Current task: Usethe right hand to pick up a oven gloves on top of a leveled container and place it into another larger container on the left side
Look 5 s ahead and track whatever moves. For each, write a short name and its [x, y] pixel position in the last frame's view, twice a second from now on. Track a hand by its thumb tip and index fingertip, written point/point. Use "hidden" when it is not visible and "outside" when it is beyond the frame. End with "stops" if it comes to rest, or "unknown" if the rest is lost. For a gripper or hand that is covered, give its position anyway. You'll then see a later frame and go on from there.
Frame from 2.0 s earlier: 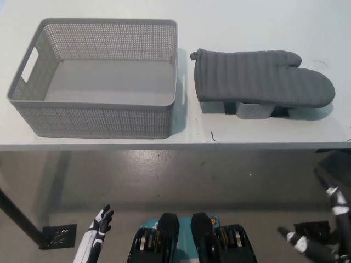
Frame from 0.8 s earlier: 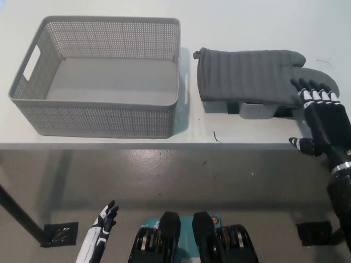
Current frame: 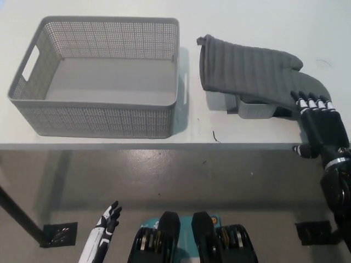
dark grey oven mitt: [263, 74] [263, 78] [263, 78] [263, 78] [262, 65] [267, 60] [271, 52] [275, 18] [262, 1] [195, 0] [120, 18]
left robot hand: [118, 222]/[121, 207] [119, 224]/[122, 209] [120, 224]/[123, 210] [121, 225]/[124, 212] [124, 225]/[128, 211] [124, 225]/[128, 212] [125, 229]/[127, 212] [126, 229]/[126, 210] [125, 230]/[124, 209] [126, 231]/[125, 209] [128, 231]/[127, 209]
right robot hand: [293, 148]/[291, 92] [299, 126]/[302, 66] [302, 125]/[303, 65] [293, 111]/[293, 54] [282, 91]/[281, 32] [287, 94]/[293, 79] [294, 83]/[295, 65] [303, 27]/[306, 19] [309, 2]/[314, 0] outside outside

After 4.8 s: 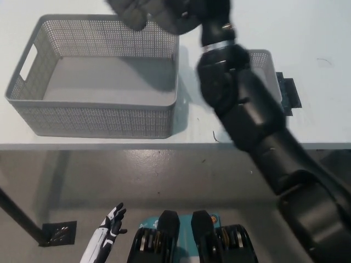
dark grey oven mitt: [137, 1] [94, 43] [90, 66] [86, 69] stops
left robot hand: [127, 231]/[126, 210] [129, 232]/[128, 209] [134, 236]/[133, 211] [135, 238]/[135, 213] [135, 239]/[137, 215] [134, 231]/[133, 207] [132, 202]/[137, 188] [132, 205]/[135, 193] [134, 212]/[135, 193] [135, 216]/[135, 194] [135, 219]/[134, 195]
right robot hand: outside [117, 37]/[108, 5] [115, 70]/[115, 7] [144, 0]/[159, 0] outside [314, 165]/[314, 115] [257, 249]/[285, 190] [252, 258]/[270, 201] [248, 258]/[263, 199] [249, 261]/[254, 202] [248, 262]/[249, 203]

